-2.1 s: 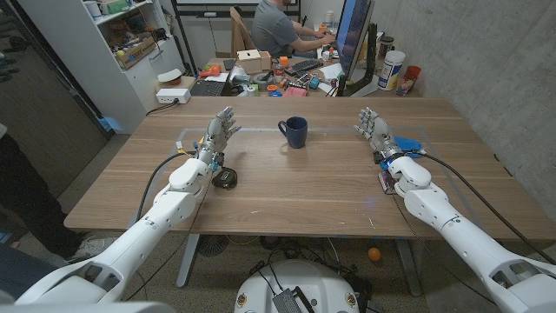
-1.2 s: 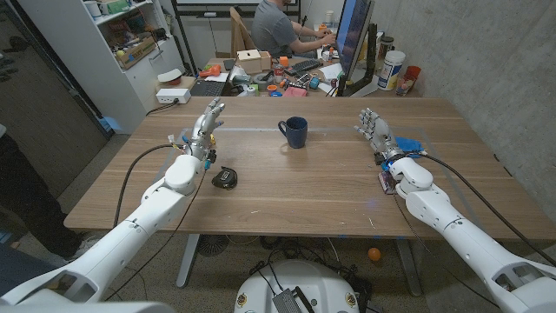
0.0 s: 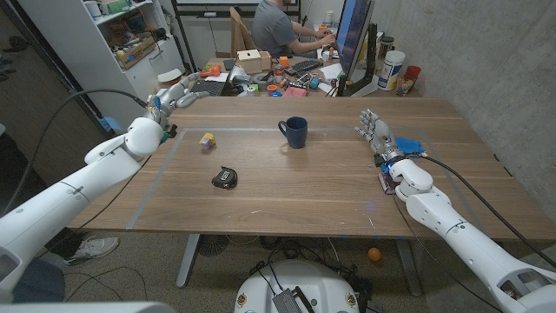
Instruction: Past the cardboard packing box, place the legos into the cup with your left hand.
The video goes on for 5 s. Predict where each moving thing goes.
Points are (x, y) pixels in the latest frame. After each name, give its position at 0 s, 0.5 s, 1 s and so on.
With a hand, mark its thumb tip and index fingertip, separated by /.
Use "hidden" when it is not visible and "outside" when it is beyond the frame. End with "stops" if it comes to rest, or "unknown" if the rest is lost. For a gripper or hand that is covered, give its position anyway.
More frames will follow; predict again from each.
left robot hand: (209, 93)/(199, 73) (202, 88)/(193, 63) (203, 90)/(199, 63) (207, 97)/(202, 69) (210, 110)/(204, 80) (209, 118)/(204, 89) (209, 124)/(204, 96) (211, 129)/(206, 101) (212, 135)/(207, 107) (213, 139)/(208, 112) (214, 141)/(210, 115)

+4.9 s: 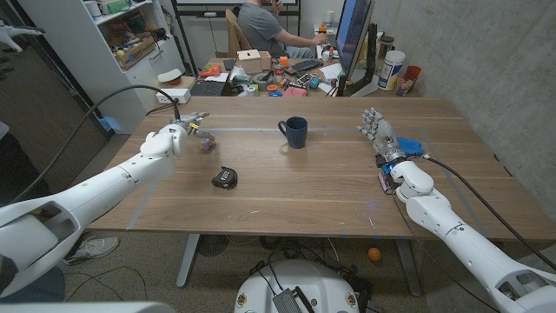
left robot hand: (214, 140)/(209, 114) (218, 145)/(214, 119) (219, 145)/(218, 122) (215, 143)/(219, 125) (210, 141)/(213, 133) (207, 135)/(210, 128) (205, 130)/(207, 122) (202, 122)/(205, 114) (201, 115)/(203, 105) (202, 104)/(205, 95) (206, 92)/(209, 84)

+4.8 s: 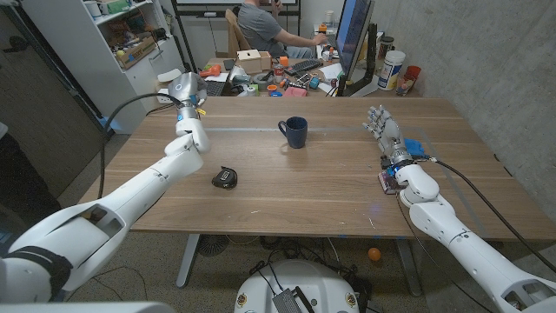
small yellow and purple lego stack: hidden hidden hidden hidden hidden hidden (255, 49) (264, 50) (273, 53) (278, 60) (281, 70)
left robot hand: (203, 96)/(207, 88) (209, 86)/(212, 77) (217, 76)/(220, 68) (229, 66)/(233, 58) (244, 57)/(246, 50) (255, 52)/(258, 45) (266, 51)/(270, 44) (276, 53)/(279, 46) (285, 57)/(289, 50) (290, 64)/(294, 57) (293, 73)/(297, 66)
right robot hand: (363, 124)/(370, 109) (364, 125)/(371, 109) (366, 126)/(373, 111) (368, 126)/(375, 112) (369, 127)/(377, 113) (371, 127)/(379, 113) (372, 127)/(381, 113) (374, 128)/(383, 114) (378, 128)/(386, 115) stops

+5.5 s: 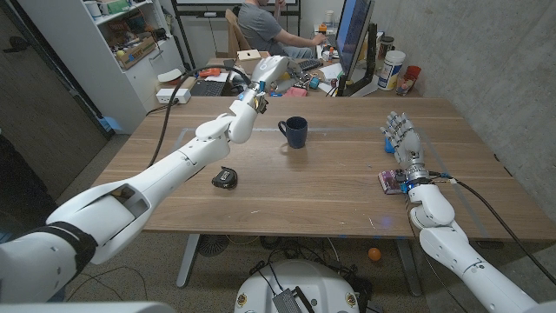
small yellow and purple lego stack: (284, 78) (288, 83) (292, 89) (294, 95) (295, 99) (296, 103) (296, 107) (296, 110) (296, 112) (296, 119) (295, 127)
left robot hand: (295, 82)/(301, 75) (299, 86)/(304, 80) (301, 93)/(306, 87) (303, 98)/(308, 93) (305, 103)/(309, 97) (305, 107)/(310, 102) (306, 111)/(311, 107) (306, 113)/(311, 110) (307, 114)/(314, 110) (309, 115)/(316, 110) (313, 116)/(318, 108)

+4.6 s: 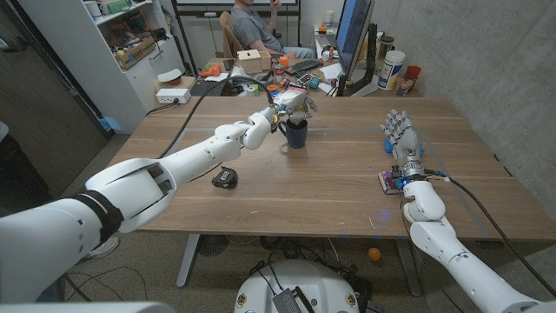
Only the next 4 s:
left robot hand: (310, 115)/(316, 110) (314, 116)/(319, 108) (314, 115)/(320, 104) (314, 112)/(318, 99) (312, 104)/(312, 92) (311, 93)/(310, 84) (310, 84)/(309, 76) (304, 77)/(303, 67) (303, 69)/(300, 57)

